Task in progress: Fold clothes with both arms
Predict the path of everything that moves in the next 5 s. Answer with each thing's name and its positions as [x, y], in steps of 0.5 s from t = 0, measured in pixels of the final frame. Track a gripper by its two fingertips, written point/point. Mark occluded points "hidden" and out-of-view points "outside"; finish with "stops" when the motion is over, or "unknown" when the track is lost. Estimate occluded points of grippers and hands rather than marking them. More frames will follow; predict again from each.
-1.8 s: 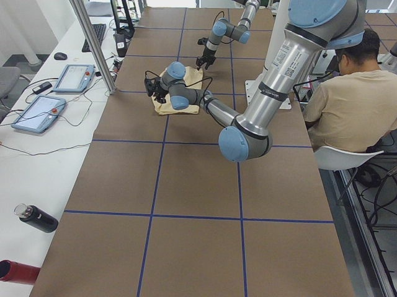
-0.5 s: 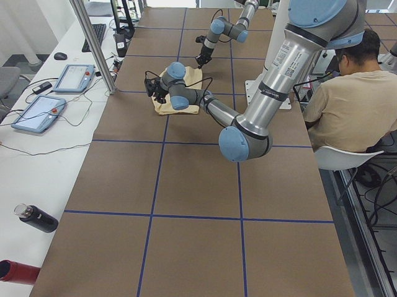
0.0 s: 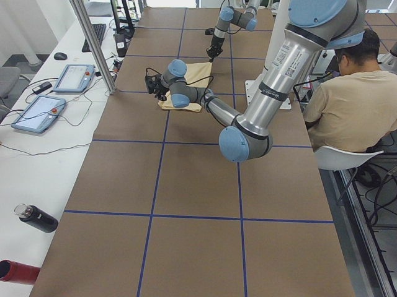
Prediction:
pale yellow garment: [187, 87] [200, 84] [212, 82] [212, 82] [212, 82] [212, 82] [212, 82] [211, 82] [209, 83] [204, 86] [194, 91]
robot's left gripper: [156, 97]/[155, 94] [158, 93]/[157, 89] [170, 92]/[169, 88] [194, 98]/[192, 93] [212, 106]/[209, 100] [213, 107]/[211, 102] [211, 107]/[209, 102] [210, 108]/[208, 104] [207, 106]/[207, 106] [189, 102]/[189, 102] [159, 95]/[159, 95]
robot's right gripper: [211, 62]/[211, 62] [239, 69]/[239, 69] [247, 69]/[250, 67] [226, 56]/[235, 55] [208, 58]/[218, 59] [205, 61]/[215, 61] [204, 62]/[214, 62] [204, 64]/[214, 63] stops

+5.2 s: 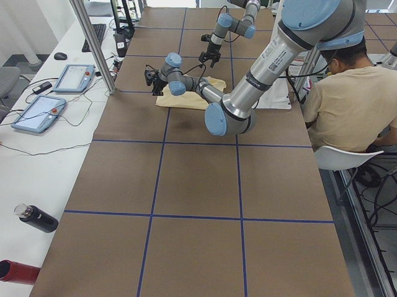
robot's left gripper: [154, 94]/[154, 93] [157, 94]/[156, 89] [159, 94]/[158, 88] [159, 94]/[158, 88] [159, 94]/[158, 89] [159, 94]/[158, 89] [159, 93]/[158, 87] [177, 93]/[175, 87] [210, 100]/[207, 94] [225, 106]/[221, 100] [226, 106]/[222, 101]
robot's right gripper: [201, 68]/[211, 67] [209, 75]/[218, 74] [216, 81]/[225, 79] [214, 82]/[223, 80] [215, 82]/[221, 82] [217, 82]/[219, 82] [218, 81]/[218, 81] [218, 78]/[218, 78] stops

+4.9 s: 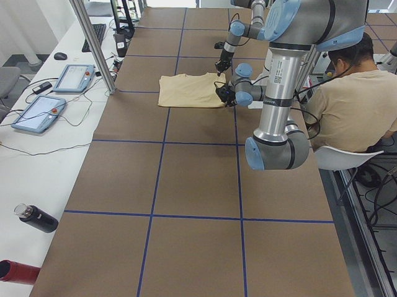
robot's left gripper: [226, 106]/[222, 101] [226, 106]/[223, 101] [227, 105]/[223, 101] [225, 103]/[225, 102] [225, 100]/[225, 100] [229, 93]/[229, 93] [228, 86]/[228, 86] [202, 87]/[202, 87] [182, 93]/[182, 93] [174, 99]/[174, 99] [169, 104]/[168, 101]
robot's right gripper: [219, 76]/[219, 76] [219, 76]/[219, 76] [219, 76]/[219, 76] [219, 76]/[219, 76] [219, 76]/[219, 76] [221, 71]/[221, 71] [220, 64]/[220, 64] [198, 66]/[198, 66] [183, 69]/[183, 69] [176, 76]/[177, 76] [166, 78]/[171, 76]

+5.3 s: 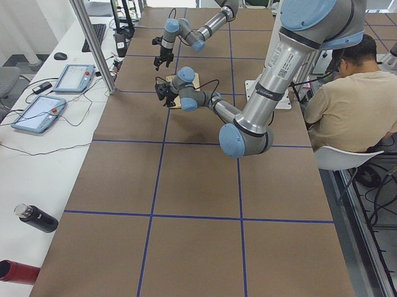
robot's left gripper: [165, 105]/[162, 98] [164, 106]/[164, 99] [158, 127]/[162, 120] [151, 161]/[157, 153] [155, 188]/[163, 177] [157, 196]/[167, 179] [170, 197]/[179, 177] [169, 197]/[177, 177] [167, 199]/[176, 178] [164, 192]/[173, 172] [165, 195]/[173, 174]
robot's right gripper: [158, 71]/[167, 68] [156, 55]/[163, 51] [163, 28]/[166, 24] [175, 7]/[175, 1] [183, 3]/outside [185, 3]/outside [187, 3]/outside [188, 4]/outside [189, 5]/[190, 0] [191, 7]/[191, 2] [191, 8]/[191, 3]

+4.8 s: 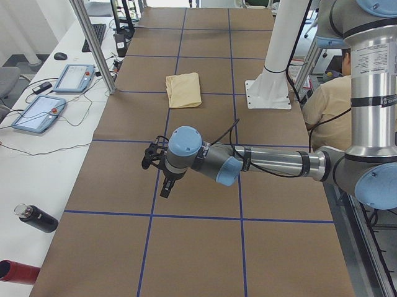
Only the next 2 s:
robot's left gripper: [165, 193]/[173, 172] [160, 193]/[169, 172] [154, 183]/[165, 164] [155, 179]/[165, 161] [154, 177]/[164, 159]

